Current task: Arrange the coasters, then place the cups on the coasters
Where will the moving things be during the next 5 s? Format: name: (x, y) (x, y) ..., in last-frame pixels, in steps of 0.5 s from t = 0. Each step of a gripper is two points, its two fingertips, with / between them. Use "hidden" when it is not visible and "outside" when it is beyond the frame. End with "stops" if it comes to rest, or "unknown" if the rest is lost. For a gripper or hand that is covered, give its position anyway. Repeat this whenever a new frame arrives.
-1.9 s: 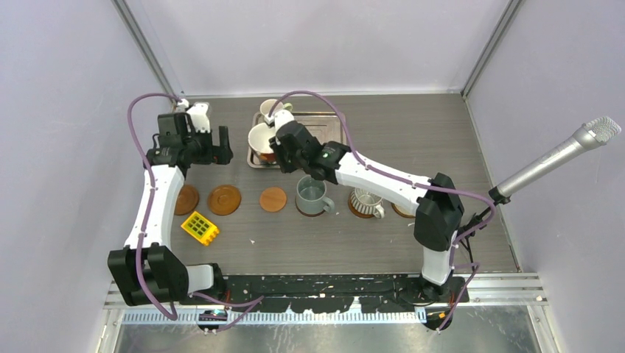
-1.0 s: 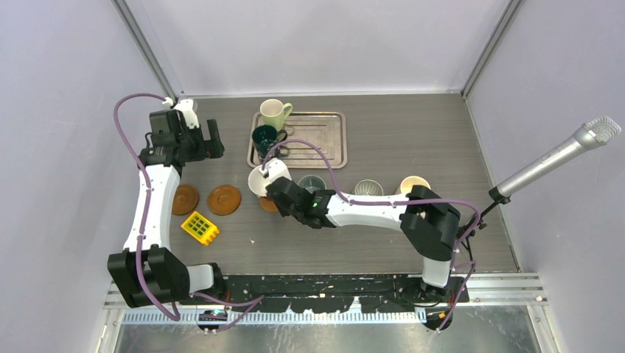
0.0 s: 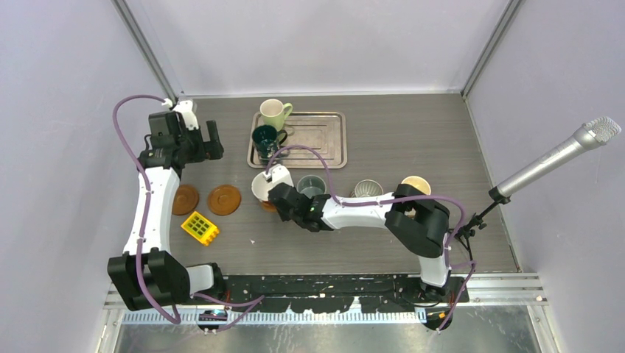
robot's left gripper: (193, 152)/(222, 148) (193, 153)/(222, 149) (193, 153)/(222, 150) (193, 154)/(222, 150) (193, 154)/(222, 150) (192, 153)/(221, 150) (196, 155)/(225, 154) (211, 135)/(239, 138) (259, 107)/(277, 127) (275, 116)/(282, 135) (285, 128)/(288, 146)
robot's right gripper: (279, 206)/(283, 203) (277, 206)/(281, 204) (273, 209)/(277, 207) (273, 208)/(277, 205) (275, 207)/(280, 205) (271, 211)/(285, 204) (263, 208)/(284, 196) (286, 164)/(308, 153) (340, 162)/(358, 154) (350, 165)/(365, 158) (351, 165)/(366, 158)

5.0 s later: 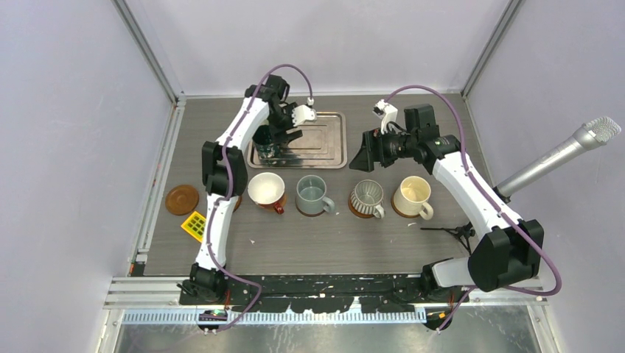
dark green mug: (267, 141) (267, 141) (267, 141) (267, 141) (267, 141) (264, 144) (246, 161) (229, 178) (219, 189) stops
robot's left gripper: (285, 129)/(288, 146) (282, 137)/(282, 147) (281, 143)/(280, 147) (276, 143)/(275, 146) (276, 146)/(274, 149) (271, 139)/(269, 142) (236, 142)/(233, 145) (219, 183)/(215, 187) (222, 197)/(218, 200) (223, 203)/(220, 206) (227, 202)/(224, 205)

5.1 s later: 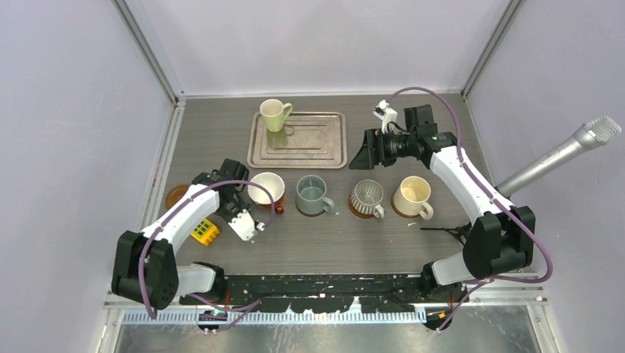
robot's left gripper: (227, 202)/(224, 205) (229, 200)/(218, 209) (229, 174)/(211, 191) (271, 107)/(265, 130) (299, 98)/(298, 121) (300, 99)/(298, 120) (291, 96)/(288, 118) (289, 108)/(287, 125) (287, 113)/(285, 128) (283, 115)/(281, 124) (283, 119)/(281, 126)

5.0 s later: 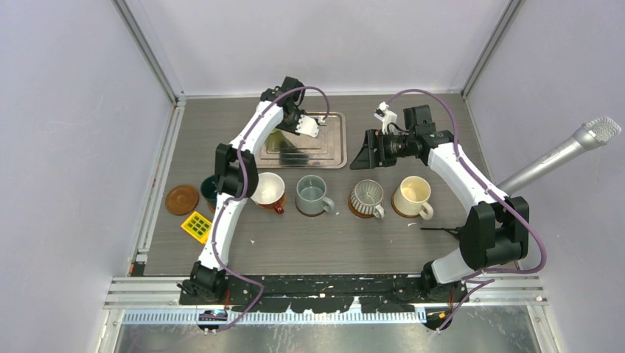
light green mug: (274, 114) (272, 114) hidden hidden (170, 165) (169, 192) (171, 193) (172, 191) stops
robot's left gripper: (283, 119)/(280, 126) (281, 123)/(279, 126) (273, 118)/(272, 121) (233, 125)/(231, 128) (182, 164)/(180, 168) (177, 191)/(177, 195) (179, 191)/(178, 195) (182, 189)/(181, 192) (186, 188)/(185, 191) (187, 186)/(185, 192) (188, 178)/(181, 199)

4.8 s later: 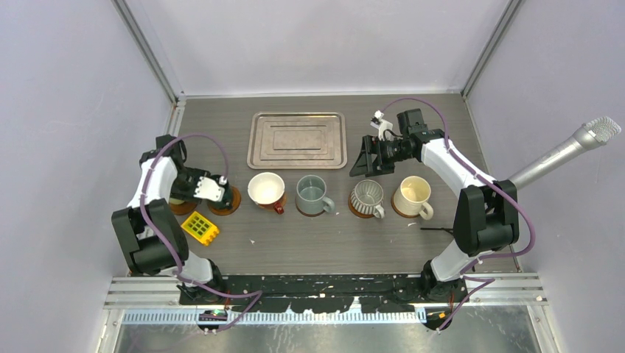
robot's left gripper: (188, 182)/(183, 196) (187, 176)/(179, 201) (187, 154)/(179, 178) (198, 155)/(193, 169) (195, 160)/(190, 173) (196, 163)/(189, 180) (198, 166)/(187, 187) (198, 168)/(186, 190) (198, 171)/(186, 193) (197, 173)/(185, 196) (201, 145)/(192, 173)

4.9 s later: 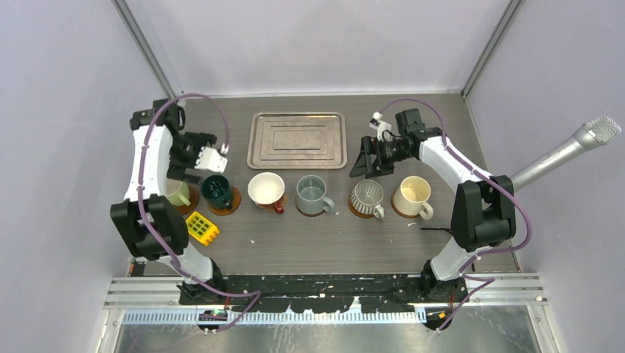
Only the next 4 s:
metal tray: (297, 140) (297, 140) (297, 140) (299, 140) (307, 141) (310, 143) stops
robot's left gripper: (200, 152)/(190, 180) (219, 109)/(231, 135) (230, 120)/(253, 122) (243, 139)/(258, 139) (261, 145)/(270, 146) (261, 150)/(273, 151) (246, 122)/(271, 126) (236, 133)/(262, 140) (237, 162)/(262, 170)
robot's right gripper: (351, 175)/(365, 176) (354, 147)/(370, 146) (345, 144)/(365, 142) (340, 147)/(355, 146) (347, 148)/(357, 147) (350, 157)/(367, 155) (348, 130)/(370, 129) (357, 147)/(379, 143) (365, 181)/(385, 174)

